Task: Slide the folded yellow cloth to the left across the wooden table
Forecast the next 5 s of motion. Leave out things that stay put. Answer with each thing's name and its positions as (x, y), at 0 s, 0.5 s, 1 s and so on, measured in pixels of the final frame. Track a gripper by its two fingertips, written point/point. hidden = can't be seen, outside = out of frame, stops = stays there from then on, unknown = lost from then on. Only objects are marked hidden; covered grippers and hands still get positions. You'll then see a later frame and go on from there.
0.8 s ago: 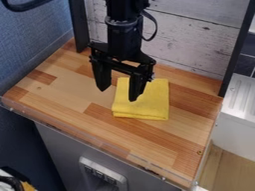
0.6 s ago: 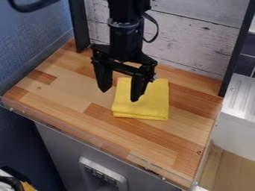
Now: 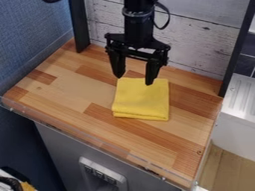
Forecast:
folded yellow cloth: (141, 98) (141, 98) (141, 98) (141, 98) (141, 98) (140, 98) (131, 97) (112, 97) (101, 99) stops
black robot gripper: (119, 78)/(148, 85) (127, 69)/(152, 74) (138, 77)/(144, 78) (142, 94)/(146, 94) (143, 102)/(147, 102) (142, 104)/(146, 104) (132, 102)/(136, 103) (112, 101)/(116, 102) (99, 101)/(103, 102) (101, 76)/(120, 82) (117, 60)/(142, 68)

